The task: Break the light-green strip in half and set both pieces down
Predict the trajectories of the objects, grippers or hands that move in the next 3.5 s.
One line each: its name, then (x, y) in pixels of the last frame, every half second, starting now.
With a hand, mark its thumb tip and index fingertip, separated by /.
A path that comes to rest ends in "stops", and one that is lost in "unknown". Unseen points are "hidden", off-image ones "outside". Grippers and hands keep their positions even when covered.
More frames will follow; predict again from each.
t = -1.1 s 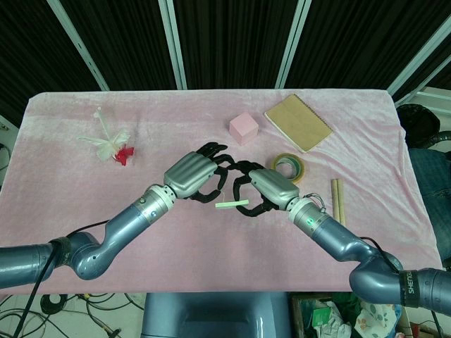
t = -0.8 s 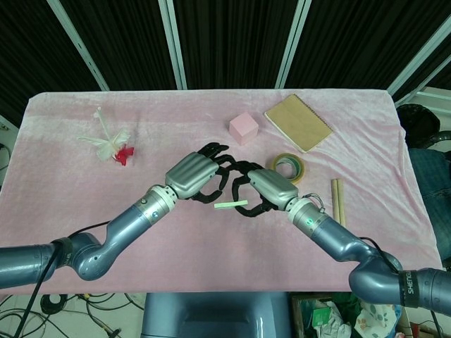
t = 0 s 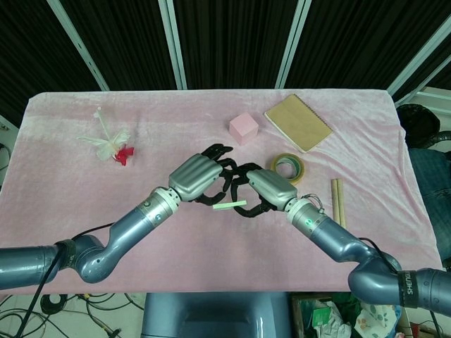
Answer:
light-green strip: (230, 204) (237, 201) (249, 201) (264, 201) (257, 210) (248, 219) (250, 224) (253, 225)
thin light-green paper piece: (223, 201) (226, 195) (207, 187) (184, 192) (185, 208) (188, 217) stops
left robot hand: (225, 194)/(224, 191) (218, 192)/(218, 189) (200, 184)/(199, 181) (177, 190)/(176, 187) (179, 206)/(177, 204) (182, 217)/(186, 208) (180, 216)/(193, 191) (179, 211)/(196, 173)
right robot hand: (235, 207)/(235, 201) (243, 204)/(243, 198) (254, 204)/(254, 198) (269, 204)/(270, 197) (262, 213)/(262, 207) (253, 220)/(252, 214) (259, 220)/(257, 198) (266, 215)/(266, 172)

